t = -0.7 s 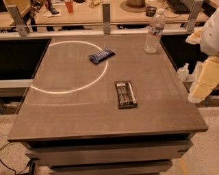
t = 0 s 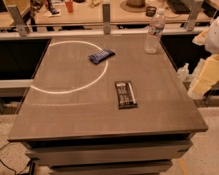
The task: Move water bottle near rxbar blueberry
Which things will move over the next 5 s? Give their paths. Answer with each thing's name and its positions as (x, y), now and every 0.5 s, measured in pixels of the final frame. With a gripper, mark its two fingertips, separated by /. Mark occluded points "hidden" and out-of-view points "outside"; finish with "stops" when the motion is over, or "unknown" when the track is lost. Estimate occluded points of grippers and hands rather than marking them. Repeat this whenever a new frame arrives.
robot gripper: (192, 95)/(194, 41) (195, 86)/(205, 43) (194, 78)/(210, 44) (189, 70)/(212, 44) (185, 62)/(214, 45) (181, 54)/(214, 40) (179, 51)/(214, 38) (178, 49)/(208, 36) (174, 47)/(201, 33) (167, 46)/(193, 30) (158, 44)/(183, 30)

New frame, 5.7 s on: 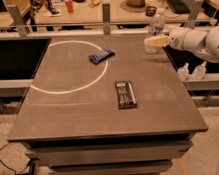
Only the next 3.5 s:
clear plastic water bottle: (155, 32) (155, 32) (155, 32) (151, 29) (148, 26) (140, 25) (127, 28) (121, 33)
robot gripper: (145, 42)/(170, 28) (144, 42)/(164, 30) (145, 39)/(153, 33) (142, 37)/(149, 31) (139, 35)/(146, 28) (132, 34)/(138, 27) (120, 37)/(125, 30) (114, 41)/(119, 34)

